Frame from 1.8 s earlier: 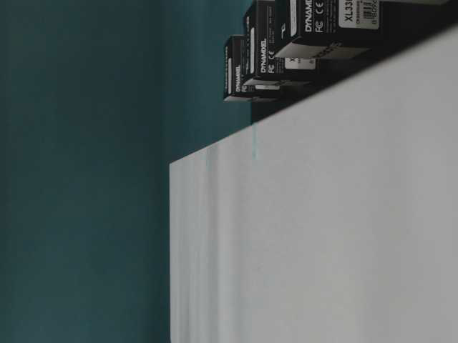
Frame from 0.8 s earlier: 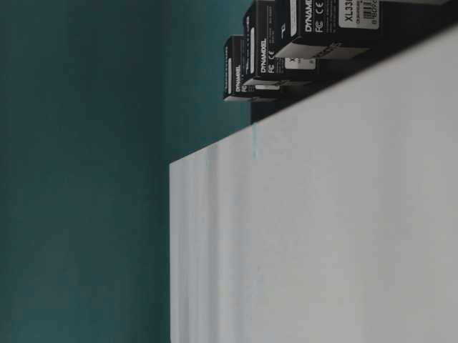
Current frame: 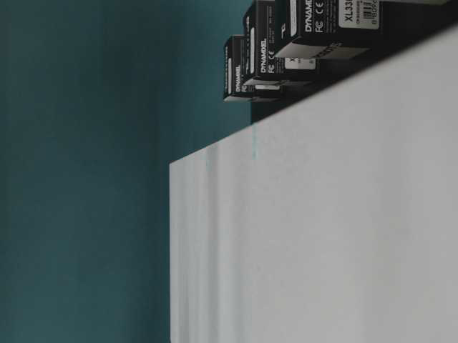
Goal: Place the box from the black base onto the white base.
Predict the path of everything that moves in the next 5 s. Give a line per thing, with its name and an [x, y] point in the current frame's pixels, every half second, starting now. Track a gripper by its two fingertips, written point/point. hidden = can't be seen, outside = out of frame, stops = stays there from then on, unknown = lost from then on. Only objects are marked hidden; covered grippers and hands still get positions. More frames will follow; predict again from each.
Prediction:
black Dynamixel box: [253, 68] [253, 68] [253, 68] [253, 68] [253, 68] [253, 68] [253, 68] [253, 68] [253, 67] [233, 63] [204, 63]
black robot gripper: outside outside outside [242, 7]/[226, 21] [258, 24]/[240, 36] [263, 33]/[245, 43] [263, 60]/[247, 69] [265, 61]/[251, 70] [266, 56]/[255, 64] [249, 53]/[239, 60] [221, 53]/[213, 60]

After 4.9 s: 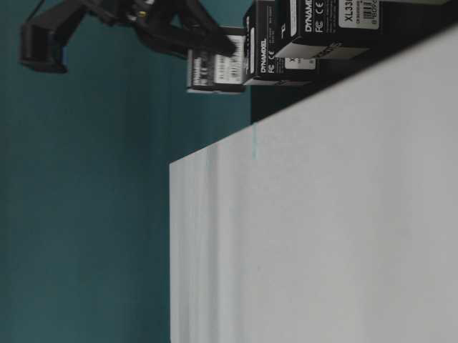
black Dynamixel box: [218, 60] [146, 79] [109, 119] [107, 154] [123, 175] [139, 185] [147, 191] stops
black robot gripper: [235, 50]/[226, 56] [162, 68]/[157, 74] [124, 111]/[121, 114] [122, 147]/[119, 148] [139, 168]/[135, 169] [155, 177]/[149, 178] [162, 185]/[156, 184] [163, 188]/[155, 186] [158, 189]/[147, 186] [128, 155]/[120, 156] [113, 105]/[108, 108]

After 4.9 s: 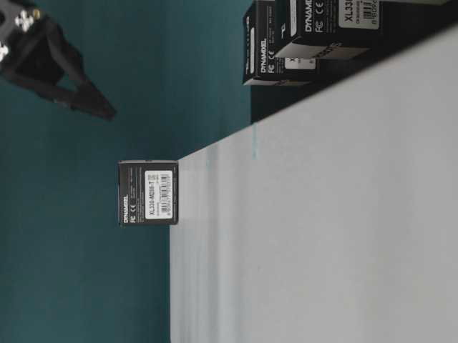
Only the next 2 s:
black robot gripper: [114, 115]/[109, 118] [109, 62]/[104, 67] [30, 9]/[25, 13] outside outside

